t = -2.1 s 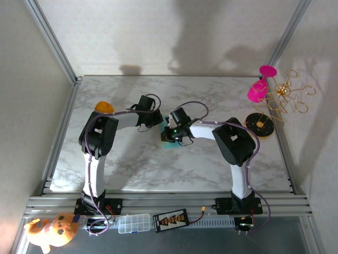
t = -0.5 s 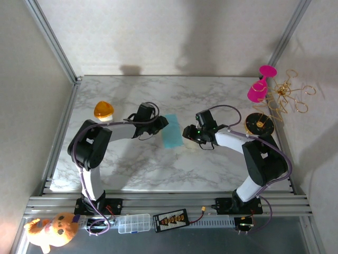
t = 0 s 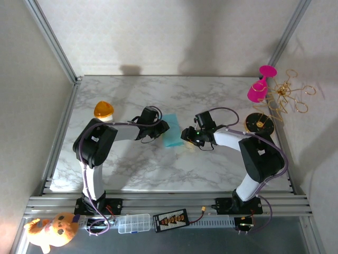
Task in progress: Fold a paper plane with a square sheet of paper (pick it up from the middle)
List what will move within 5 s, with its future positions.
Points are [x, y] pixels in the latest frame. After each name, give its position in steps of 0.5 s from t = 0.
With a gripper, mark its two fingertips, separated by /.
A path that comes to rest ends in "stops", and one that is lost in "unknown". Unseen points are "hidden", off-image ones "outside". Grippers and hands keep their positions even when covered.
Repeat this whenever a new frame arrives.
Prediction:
light blue folded paper: [172, 131] [172, 131] [172, 131] [174, 131] [176, 132] [177, 132] stops
robot's right gripper: [182, 138]/[188, 141] [179, 140]/[184, 143] [178, 138]/[180, 140] [180, 140]/[180, 140] [184, 141]/[185, 141] [185, 142]/[186, 142] [179, 135]/[179, 135] [175, 136]/[176, 136] stops

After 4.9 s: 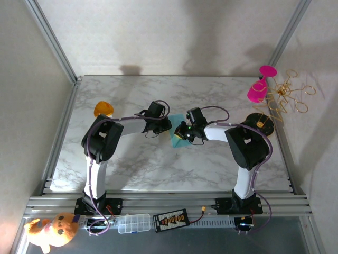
robot's left gripper: [169, 128]/[170, 127] [169, 128]/[170, 127] [169, 128]/[170, 127] [169, 128]/[170, 127] [169, 128]/[170, 127] [169, 128]/[171, 127] [162, 125]/[165, 123] [166, 126]/[168, 125] [173, 131]/[174, 130] stops

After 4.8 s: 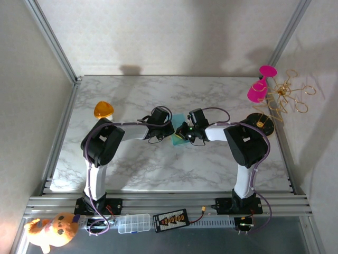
robot's left gripper: [172, 131]/[172, 131] [173, 131]/[173, 131] [173, 131]/[173, 131] [175, 129]/[176, 129] [181, 138]/[182, 137] [179, 140]/[180, 139] [178, 142]/[178, 142] [178, 143]/[178, 142] [178, 139]/[179, 139] [177, 141]/[178, 141] [177, 141]/[177, 141]
robot's right gripper: [176, 134]/[176, 134] [181, 128]/[181, 128] [181, 132]/[181, 132] stops

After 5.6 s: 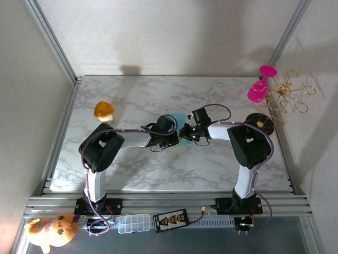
robot's left gripper: [177, 142]/[177, 142] [177, 140]/[177, 140] [176, 143]/[176, 143] [176, 143]/[176, 143] [177, 140]/[177, 140] [177, 142]/[177, 142] [170, 136]/[170, 136] [173, 139]/[173, 139] [172, 143]/[172, 143] stops

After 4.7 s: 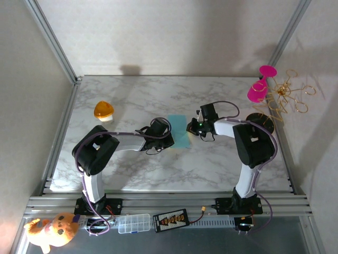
robot's left gripper: [172, 143]/[172, 143] [172, 143]/[172, 143] [172, 143]/[172, 143] [173, 141]/[173, 141] [171, 145]/[171, 145] [171, 145]/[171, 145] [171, 145]/[171, 145] [174, 132]/[176, 131] [170, 134]/[171, 134] stops
robot's right gripper: [187, 130]/[187, 130] [176, 135]/[176, 135] [175, 139]/[175, 139] [174, 139]/[174, 139] [174, 138]/[175, 138] [177, 136]/[177, 136] [185, 129]/[186, 129] [191, 125]/[195, 128] [185, 130]/[189, 134] [180, 131]/[183, 134] [179, 131]/[182, 135]

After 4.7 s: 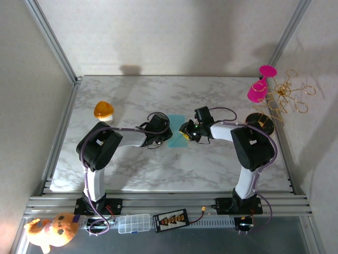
light blue folded paper: [177, 131] [177, 131] [176, 131] [175, 127] [173, 112] [170, 111] [170, 111] [160, 112] [150, 117] [151, 128] [151, 128]
robot's left gripper: [170, 134]/[170, 134] [170, 134]/[170, 134] [169, 135]/[169, 135] [158, 126]/[162, 123] [158, 127]/[163, 118] [167, 121]/[169, 116] [168, 118]/[168, 118] [157, 114]/[157, 114] [151, 125]/[153, 125] [159, 135]/[168, 135] [130, 123]/[144, 115]
robot's right gripper: [180, 132]/[183, 135] [177, 131]/[180, 134] [176, 133]/[177, 134] [177, 130]/[177, 130] [175, 113]/[175, 113] [173, 113]/[173, 114] [175, 113]/[176, 115] [191, 107]/[200, 112] [198, 109]/[209, 115] [200, 113]/[210, 119] [160, 124]/[165, 126]

